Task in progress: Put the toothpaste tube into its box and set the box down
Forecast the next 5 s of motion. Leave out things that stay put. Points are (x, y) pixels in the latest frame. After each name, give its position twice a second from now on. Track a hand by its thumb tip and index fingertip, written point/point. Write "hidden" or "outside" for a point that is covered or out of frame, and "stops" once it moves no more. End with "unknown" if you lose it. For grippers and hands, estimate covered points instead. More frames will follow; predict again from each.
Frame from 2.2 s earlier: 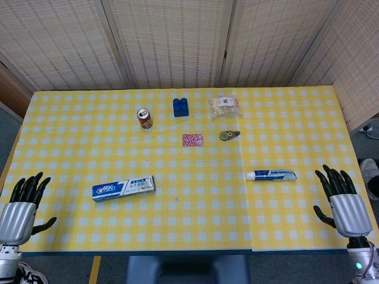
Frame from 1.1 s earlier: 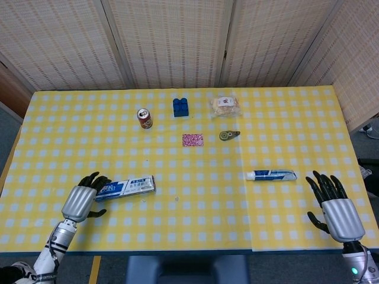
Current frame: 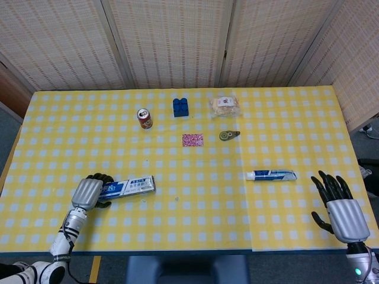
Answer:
blue and silver toothpaste box: (124, 189) (125, 185) (134, 198) (138, 210) (132, 203) (131, 199) (130, 197) (129, 196) (129, 196) (134, 198) (142, 201)
toothpaste tube with white cap: (271, 175) (271, 175) (271, 175) (271, 175) (271, 175) (271, 175) (271, 174) (269, 171) (262, 168) (248, 174) (233, 185)
left robot hand: (111, 203)/(113, 180) (114, 199)/(112, 179) (123, 212)/(123, 192) (126, 221)/(126, 201) (123, 216)/(123, 196) (122, 212)/(122, 192) (121, 210)/(121, 190) (120, 209)/(120, 189) (120, 209)/(119, 189) (124, 210)/(124, 191) (129, 212)/(131, 192)
right robot hand: (313, 212)/(312, 177) (314, 214)/(313, 178) (306, 211)/(300, 177) (295, 192)/(284, 161) (292, 185)/(283, 160) (288, 182)/(281, 163) (285, 180)/(280, 162) (283, 178)/(279, 161) (278, 173)/(276, 162) (265, 178)/(263, 166) (252, 187)/(248, 175)

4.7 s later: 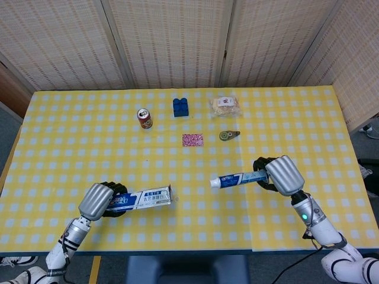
blue and silver toothpaste box: (137, 199) (144, 202) (154, 204) (157, 205) (163, 205) (167, 201) (171, 201) (171, 198) (168, 195) (166, 189) (163, 181)
toothpaste tube with white cap: (240, 179) (229, 189) (222, 191) (219, 192) (211, 193) (203, 192) (199, 191) (192, 193) (190, 189) (182, 183) (170, 178)
left robot hand: (126, 211)/(127, 192) (131, 213)/(133, 193) (140, 214)/(143, 194) (143, 214)/(147, 195) (148, 215)/(152, 195) (153, 213)/(156, 192) (157, 214)/(159, 193) (159, 212)/(159, 191) (158, 209)/(158, 188) (156, 204)/(154, 182) (152, 200)/(148, 177)
right robot hand: (258, 181)/(255, 170) (248, 191)/(243, 179) (240, 192)/(236, 181) (236, 192)/(232, 182) (228, 192)/(224, 182) (221, 190)/(217, 179) (217, 190)/(213, 178) (212, 195)/(207, 182) (209, 192)/(201, 174) (210, 190)/(219, 178) (217, 192)/(220, 177)

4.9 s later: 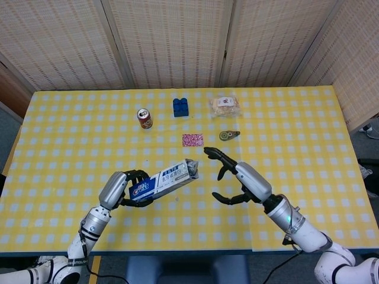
blue and silver toothpaste box: (163, 182) (161, 181) (160, 180) (158, 179) (157, 180) (158, 181) (162, 183) (163, 183) (160, 183) (156, 190) (156, 201)
left robot hand: (153, 200)/(149, 177) (151, 199)/(147, 176) (149, 198)/(145, 175) (147, 197)/(143, 175) (146, 198)/(142, 176) (148, 199)/(144, 176) (151, 201)/(147, 178) (151, 200)/(148, 177) (149, 200)/(146, 178) (145, 205)/(143, 184) (145, 214)/(145, 193)
right robot hand: (213, 193)/(219, 179) (233, 186)/(227, 166) (246, 181)/(232, 157) (236, 188)/(222, 165) (232, 187)/(219, 163) (220, 191)/(206, 167) (212, 191)/(198, 167) (204, 195)/(191, 171) (219, 191)/(207, 167) (258, 188)/(249, 159) (287, 192)/(279, 162)

